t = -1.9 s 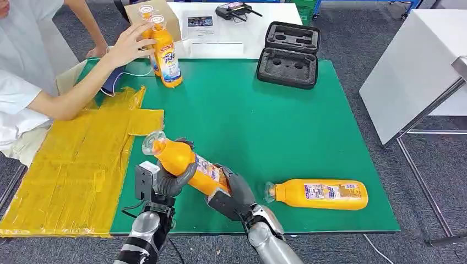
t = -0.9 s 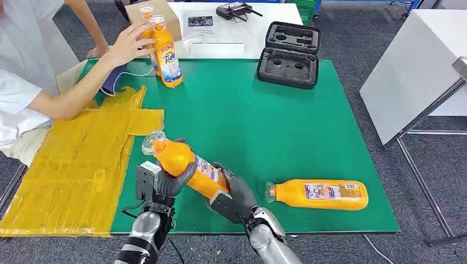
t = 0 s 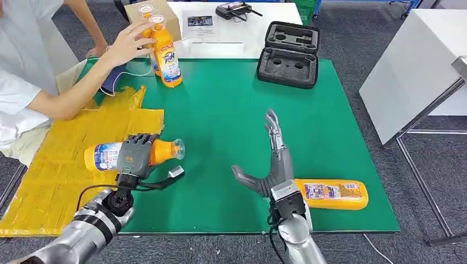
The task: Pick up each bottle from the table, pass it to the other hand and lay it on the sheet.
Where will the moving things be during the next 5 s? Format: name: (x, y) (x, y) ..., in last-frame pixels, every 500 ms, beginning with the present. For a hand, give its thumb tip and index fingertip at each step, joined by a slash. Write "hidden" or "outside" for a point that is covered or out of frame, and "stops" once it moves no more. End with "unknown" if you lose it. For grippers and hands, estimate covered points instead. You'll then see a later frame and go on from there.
orange detergent bottle: (132, 155) (121, 156) (121, 153) (121, 154) (121, 154) (121, 155) (125, 160) (143, 141) (154, 74) (140, 60) (145, 61)
orange detergent bottle: (319, 194) (319, 194) (319, 194) (319, 194) (319, 194) (319, 194) (321, 193) (323, 192) (327, 184) (328, 179) (330, 177)
left robot hand: (155, 159)/(157, 136) (146, 163)/(149, 142) (142, 160)/(141, 133) (168, 172)/(159, 135) (193, 185)/(177, 137) (219, 198)/(196, 139) (217, 202)/(197, 139) (218, 202)/(199, 140) (218, 202)/(200, 142) (220, 202)/(202, 142) (222, 200)/(204, 141)
right robot hand: (233, 167)/(269, 110) (230, 164)/(265, 103) (228, 166)/(263, 104) (239, 175)/(262, 119) (250, 183)/(261, 133) (261, 191)/(260, 148) (298, 214)/(290, 173) (305, 213)/(298, 173) (323, 199)/(321, 161) (330, 193)/(331, 158) (335, 192)/(336, 164)
human hand on the left: (153, 50)/(156, 40) (151, 53)/(154, 42) (151, 54)/(155, 43) (156, 76)/(159, 77) (160, 99)/(162, 111) (165, 121)/(166, 144) (165, 113)/(170, 136) (157, 94)/(166, 103) (129, 51)/(131, 40) (121, 40)/(130, 24) (131, 39)/(140, 25)

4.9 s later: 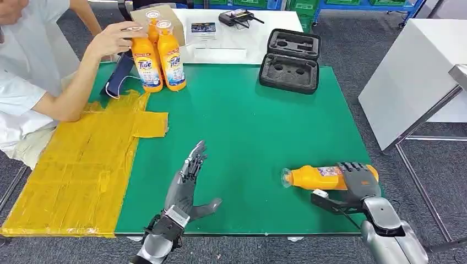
orange detergent bottle: (332, 177) (323, 178) (293, 170) (264, 162) (240, 160) (222, 168) (206, 171) (193, 167) (178, 162) (163, 157) (144, 155)
left robot hand: (221, 201)/(204, 141) (223, 200)/(207, 141) (230, 201)/(213, 144) (236, 203)/(220, 147) (236, 201)/(221, 146) (226, 194)/(213, 141) (217, 187)/(204, 142) (210, 181)/(193, 151) (192, 169)/(178, 147) (176, 164)/(174, 141) (158, 160)/(160, 136)
right robot hand: (336, 192)/(338, 164) (330, 193)/(328, 164) (296, 187)/(301, 160) (262, 182)/(275, 156) (236, 182)/(252, 157) (222, 192)/(236, 166) (211, 197)/(222, 170) (206, 197)/(212, 165) (211, 191)/(222, 151) (223, 176)/(247, 126) (229, 171)/(258, 117)
human hand on the left: (131, 39)/(142, 26) (129, 35)/(136, 25) (122, 32)/(128, 23) (115, 29)/(119, 22) (108, 25)/(112, 18) (103, 17)/(106, 10) (94, 11)/(96, 4) (81, 6)/(82, 1) (76, 4)/(77, 0) (74, 4)/(75, 0) (79, 5)/(81, 1)

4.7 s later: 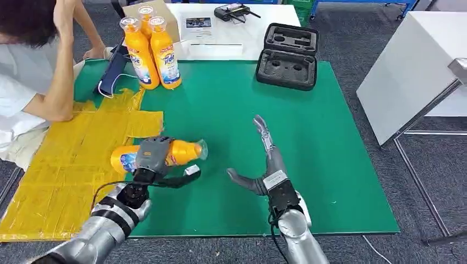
orange detergent bottle: (158, 155) (135, 155) (112, 154) (117, 156) (116, 152) (112, 144) (112, 150) (110, 145) (122, 109) (137, 82) (153, 67)
left robot hand: (169, 162)/(172, 139) (150, 159)/(151, 134) (131, 157)/(131, 129) (136, 162)/(137, 132) (138, 153)/(135, 119) (136, 136)/(128, 97) (147, 127)/(130, 86) (175, 152)/(143, 113) (189, 171)/(168, 135) (196, 181)/(183, 146) (203, 185)/(189, 149)
right robot hand: (228, 171)/(258, 116) (230, 171)/(258, 117) (231, 171)/(259, 118) (230, 175)/(256, 122) (231, 178)/(257, 126) (233, 179)/(260, 129) (236, 182)/(264, 135) (248, 186)/(279, 142) (262, 190)/(298, 149) (268, 192)/(305, 151) (267, 193)/(304, 151)
human hand on the left: (74, 4)/(74, 0) (82, 6)/(85, 2) (90, 9)/(95, 4) (79, 6)/(82, 1) (79, 5)/(81, 0) (85, 4)/(89, 0) (131, 62)/(138, 75) (153, 110)/(167, 118) (142, 73)/(152, 77) (137, 44)/(147, 49) (142, 34)/(156, 44)

